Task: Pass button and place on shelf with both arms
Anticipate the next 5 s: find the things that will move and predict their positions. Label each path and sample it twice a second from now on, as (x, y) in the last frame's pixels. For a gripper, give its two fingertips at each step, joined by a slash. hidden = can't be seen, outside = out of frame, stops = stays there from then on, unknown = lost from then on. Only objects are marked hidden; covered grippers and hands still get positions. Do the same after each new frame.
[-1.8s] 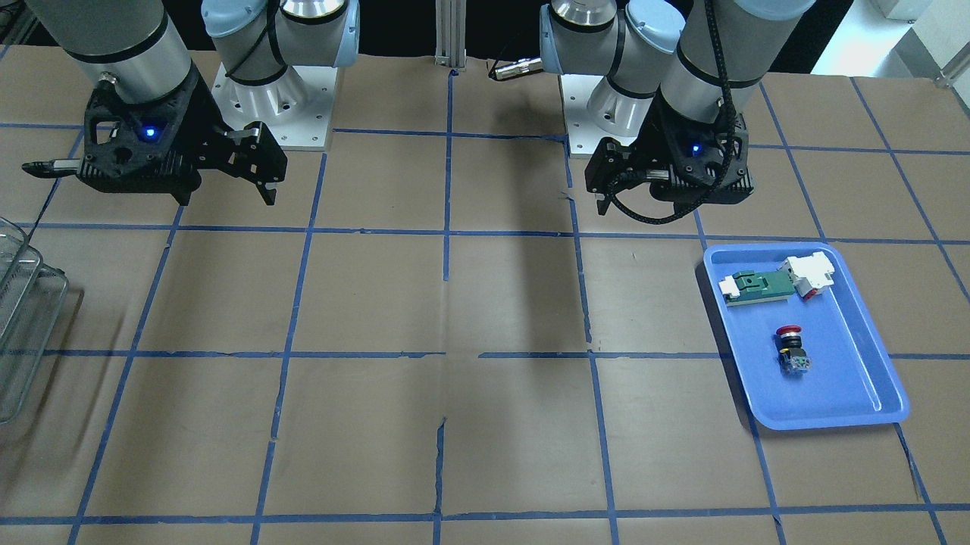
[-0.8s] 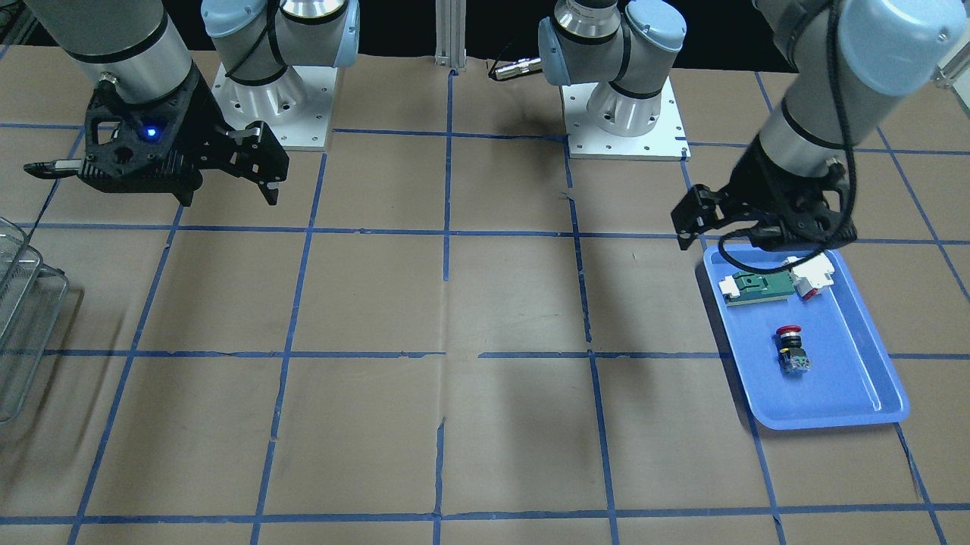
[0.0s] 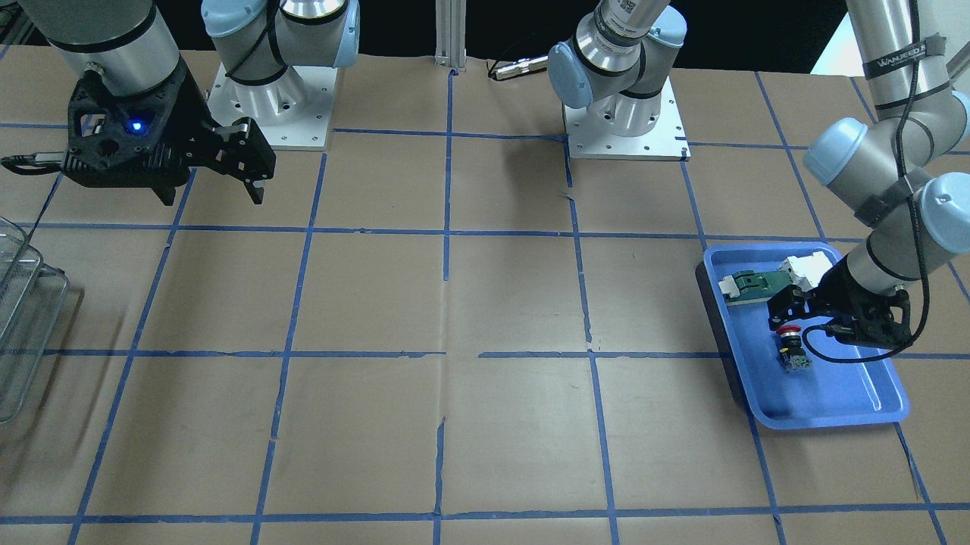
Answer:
red-capped push button: (791, 348) (791, 348) (791, 349) (792, 356) (721, 360) (626, 363) (523, 326) (419, 283) (327, 243) (307, 225) (303, 224)
robot's left gripper: (823, 332)/(771, 327) (817, 339)/(772, 334) (797, 339)/(770, 335) (797, 344)/(775, 339) (769, 368)/(746, 354) (648, 374)/(632, 350) (506, 350)/(498, 322) (399, 306)/(396, 277) (354, 267)/(353, 239) (335, 254)/(335, 226) (331, 254)/(331, 225)
robot's right gripper: (257, 199)/(174, 199) (258, 200)/(176, 200) (259, 204)/(177, 204) (258, 208)/(176, 207) (257, 210)/(174, 210) (258, 213)/(177, 213) (241, 207)/(161, 225) (251, 180)/(186, 238) (224, 185)/(177, 259) (257, 172)/(232, 238) (276, 172)/(259, 235)

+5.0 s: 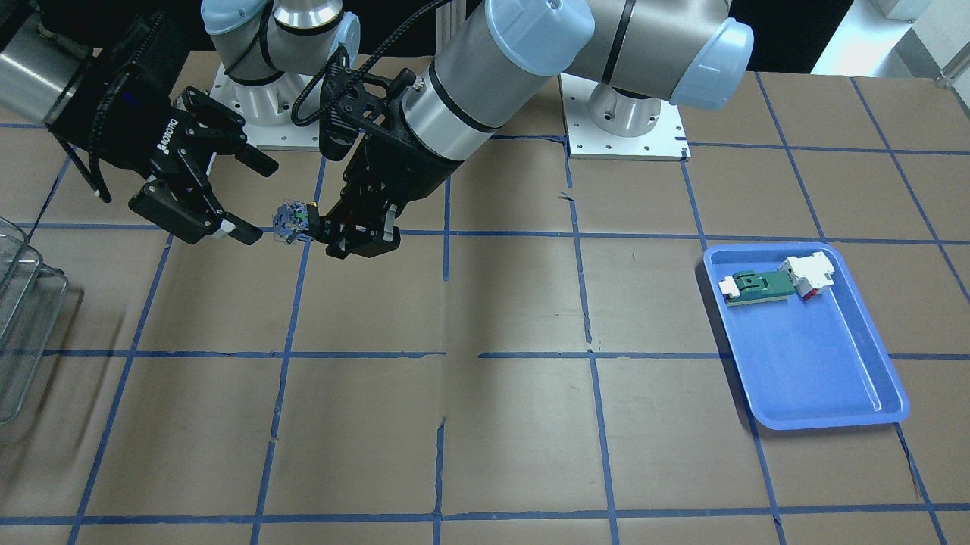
red-capped push button: (303, 224) (298, 215) (293, 207) (294, 202) (291, 202) (279, 213) (270, 221) hidden hidden hidden hidden
robot's left gripper: (331, 254)/(331, 225) (322, 248)/(322, 220) (316, 240)/(317, 211) (319, 232)/(320, 203) (319, 228)/(320, 200) (325, 225)/(323, 178) (409, 249)/(389, 185) (563, 284)/(510, 230) (663, 261)/(594, 233) (686, 225)/(614, 222) (691, 211)/(620, 212)
robot's right gripper: (276, 172)/(260, 236) (298, 176)/(283, 242) (315, 173)/(301, 240) (312, 178)/(299, 242) (311, 194)/(304, 230) (310, 194)/(303, 228) (215, 240)/(200, 275) outside outside outside outside

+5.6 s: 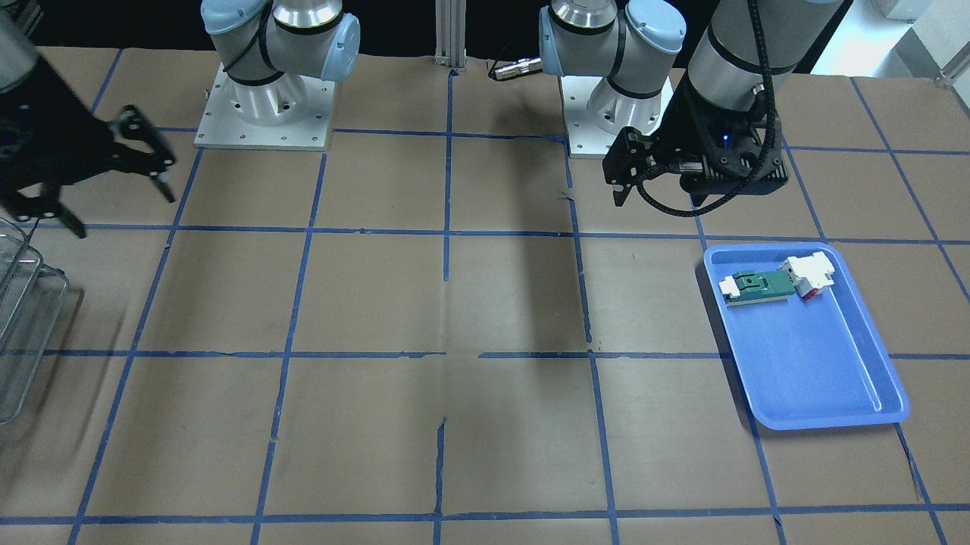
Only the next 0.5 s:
robot's right gripper: (160, 201)/(75, 234) (289, 195)/(208, 199)

